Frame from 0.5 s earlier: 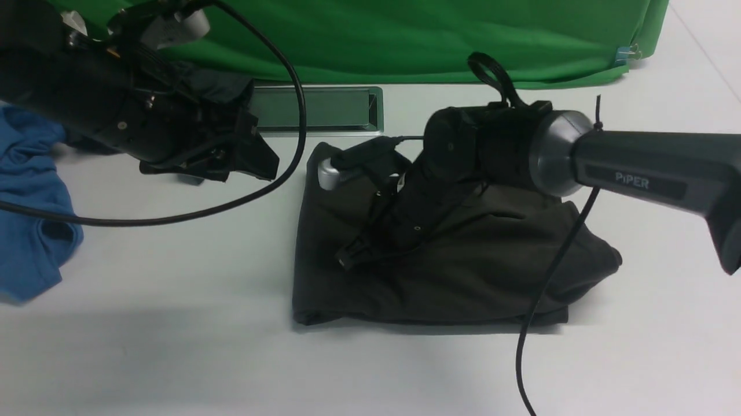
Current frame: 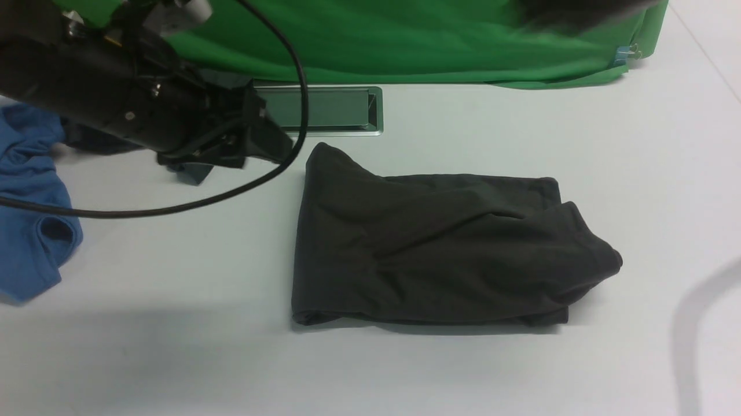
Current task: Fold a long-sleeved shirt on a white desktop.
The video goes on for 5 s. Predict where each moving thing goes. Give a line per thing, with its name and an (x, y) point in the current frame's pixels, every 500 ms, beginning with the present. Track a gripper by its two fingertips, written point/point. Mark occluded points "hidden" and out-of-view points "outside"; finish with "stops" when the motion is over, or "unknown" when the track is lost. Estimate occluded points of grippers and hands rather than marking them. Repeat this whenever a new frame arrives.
robot's left gripper: (247, 155)/(287, 152) (237, 159)/(264, 160) (38, 331)/(48, 337) outside outside (43, 361)/(56, 361) (40, 356)/(54, 357) (46, 356)/(52, 357) stops
robot's right gripper: (538, 13)/(549, 10) outside outside outside stops

